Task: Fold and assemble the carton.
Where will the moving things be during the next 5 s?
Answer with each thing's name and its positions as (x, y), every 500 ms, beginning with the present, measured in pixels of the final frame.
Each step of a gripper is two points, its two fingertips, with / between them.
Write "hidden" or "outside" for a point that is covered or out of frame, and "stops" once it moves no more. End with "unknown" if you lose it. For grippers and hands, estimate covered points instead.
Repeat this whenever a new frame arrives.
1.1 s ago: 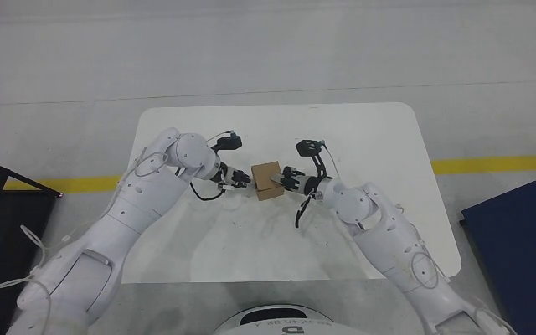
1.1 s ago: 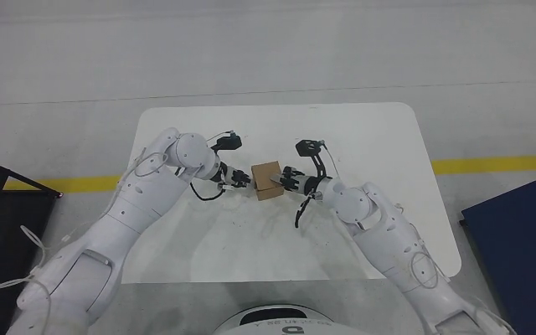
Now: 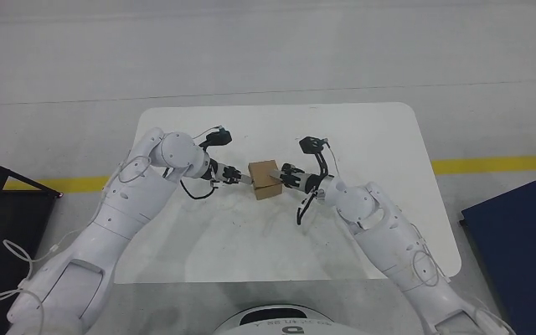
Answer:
robot's left gripper: (218, 180)/(254, 181) (218, 177)/(254, 179) (218, 178)/(254, 180) (216, 180)/(253, 181) (211, 176)/(247, 174) (214, 176)/(253, 176) (221, 174)/(257, 173) (222, 176)/(258, 176) (224, 179)/(262, 182) (231, 171)/(266, 169) (218, 168)/(235, 153)
robot's right gripper: (267, 171)/(281, 171) (266, 172)/(280, 172) (265, 174)/(279, 172) (265, 175)/(278, 174) (265, 175)/(277, 174) (268, 177)/(280, 175) (271, 176)/(282, 174) (278, 173)/(291, 172) (291, 168)/(291, 168) (287, 166)/(288, 165) (268, 174)/(268, 173)

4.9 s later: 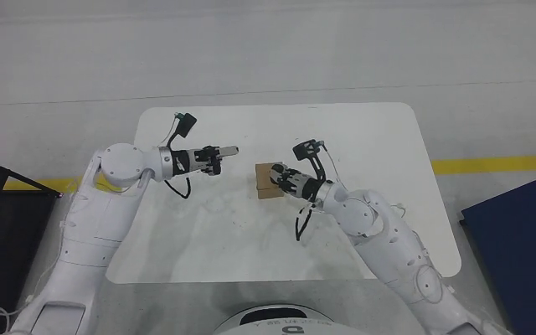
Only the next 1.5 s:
robot's left gripper: (219, 165)/(239, 150) (220, 173)/(238, 157) (223, 173)/(241, 157) (228, 173)/(246, 157)
robot's right gripper: (269, 171)/(269, 171) (270, 176)/(270, 176) (267, 199)/(267, 199) (269, 196)/(270, 196)

